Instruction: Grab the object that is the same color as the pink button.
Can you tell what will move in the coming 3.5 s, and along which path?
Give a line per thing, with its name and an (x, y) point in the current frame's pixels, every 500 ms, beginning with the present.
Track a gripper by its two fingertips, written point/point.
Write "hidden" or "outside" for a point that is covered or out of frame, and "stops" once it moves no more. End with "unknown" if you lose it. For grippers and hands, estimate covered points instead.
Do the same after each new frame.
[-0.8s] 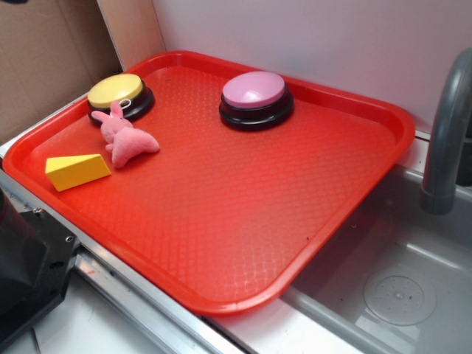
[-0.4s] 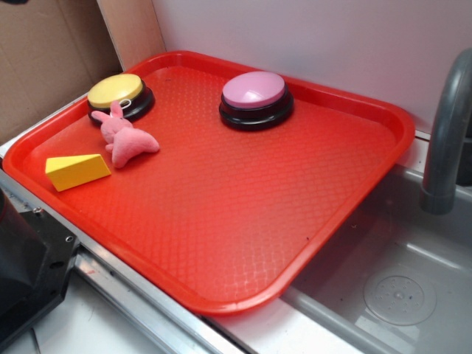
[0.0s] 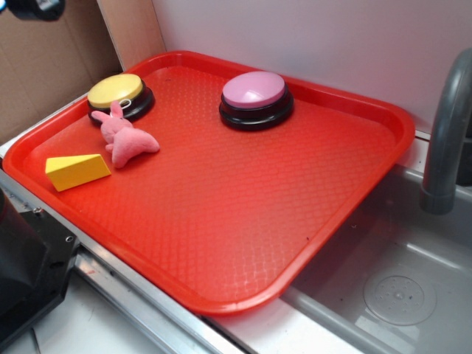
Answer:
pink plush bunny: (127, 138) (127, 138) (127, 138) (127, 137) (120, 137) (112, 133) (108, 94) (103, 91)
robot's right gripper: (1, 14)/(47, 19) (29, 60)/(88, 53) (72, 104)/(129, 90) (101, 132)/(154, 121) (104, 152)/(155, 140) (106, 149)/(144, 141) (105, 115)/(141, 111) (107, 114)/(140, 115)

